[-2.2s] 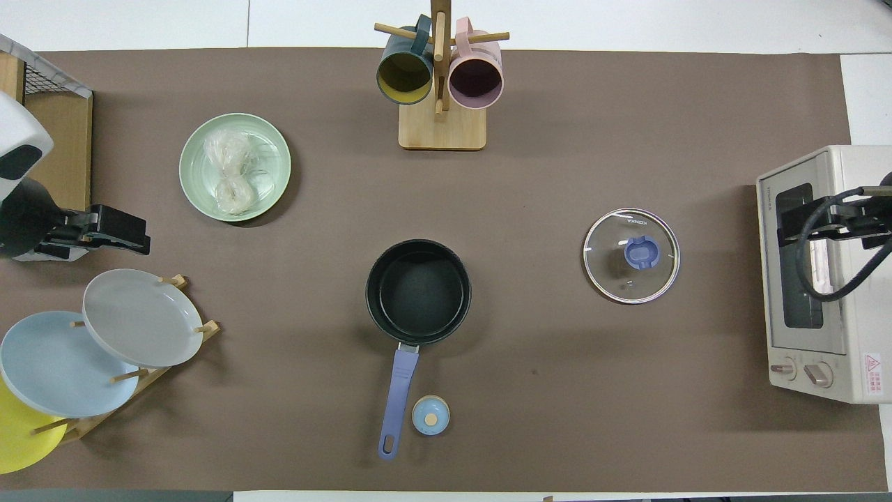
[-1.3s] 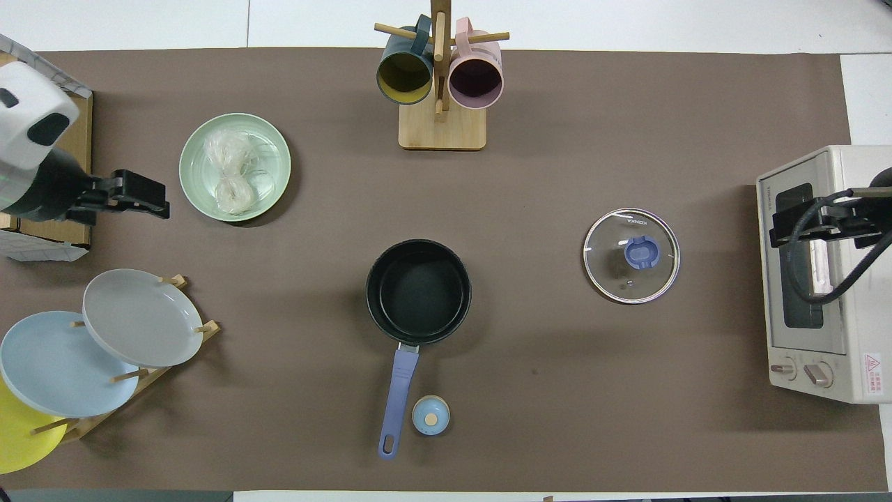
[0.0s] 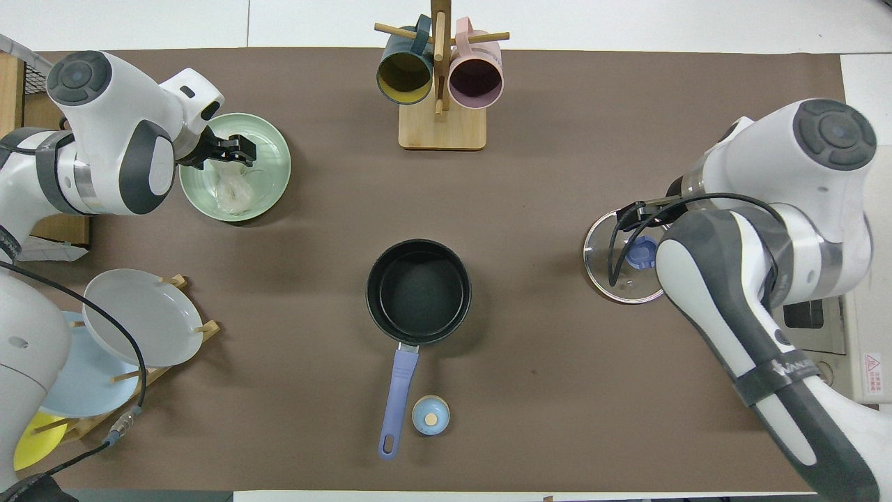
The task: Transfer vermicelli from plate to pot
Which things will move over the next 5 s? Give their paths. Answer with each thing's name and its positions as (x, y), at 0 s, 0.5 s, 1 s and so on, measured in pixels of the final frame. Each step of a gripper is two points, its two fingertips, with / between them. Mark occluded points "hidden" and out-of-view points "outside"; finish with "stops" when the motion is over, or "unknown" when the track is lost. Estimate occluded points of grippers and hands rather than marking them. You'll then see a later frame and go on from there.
white vermicelli bundle: (233, 170) (233, 180) (281, 206) (427, 315) (433, 314) (432, 306) (424, 298) (421, 291) (421, 291) hidden hidden
glass lid with blue knob: (631, 255) (631, 255) (631, 255) (631, 255) (630, 256) (625, 255) (608, 247) (561, 244) (466, 254) hidden hidden
robot's left gripper: (239, 163)/(216, 164) (233, 162)/(219, 164) (335, 219)/(318, 225) (433, 301)/(418, 304) (431, 294)/(418, 297) (433, 287)/(421, 290) (431, 273)/(401, 280) (354, 212)/(294, 228) (193, 216)/(118, 224) (193, 237)/(118, 243) (173, 226)/(96, 234)
robot's right gripper: (665, 229)/(614, 236) (663, 239)/(614, 248) (662, 245)/(614, 256) (660, 247)/(622, 257) (657, 248)/(624, 257) (651, 245)/(618, 255) (640, 237)/(604, 246) (598, 228)/(557, 233) (479, 261)/(437, 260) (444, 281)/(405, 281) (438, 285)/(399, 284)

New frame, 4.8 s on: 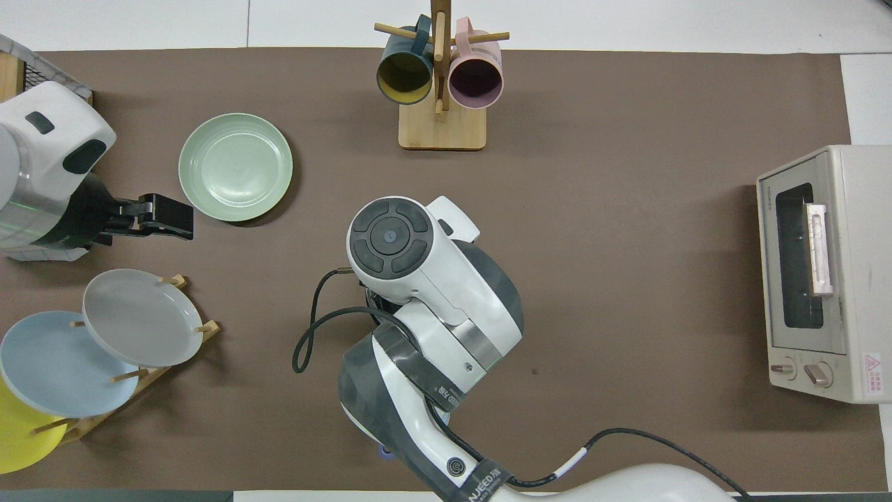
robot's right gripper: (439, 283)/(400, 283) (438, 285)/(399, 285) (438, 286)/(399, 286) (433, 290)/(394, 287) (433, 290)/(394, 286) (434, 290)/(395, 287) (439, 293)/(401, 290) (440, 293)/(401, 290) (451, 288)/(396, 285) (456, 266)/(400, 259) (453, 271)/(399, 264)

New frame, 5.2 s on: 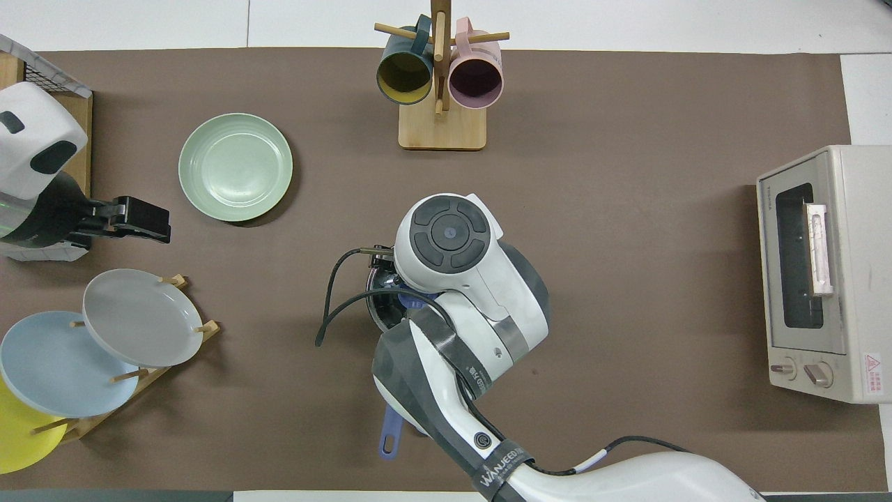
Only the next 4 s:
robot's right gripper: (449, 272)/(395, 264) (440, 279)/(387, 272) (451, 275)/(396, 267) (583, 223)/(521, 219) (754, 228)/(676, 230) (809, 227)/(730, 233) (813, 232)/(736, 238) (832, 232)/(754, 235) (831, 232)/(753, 235)

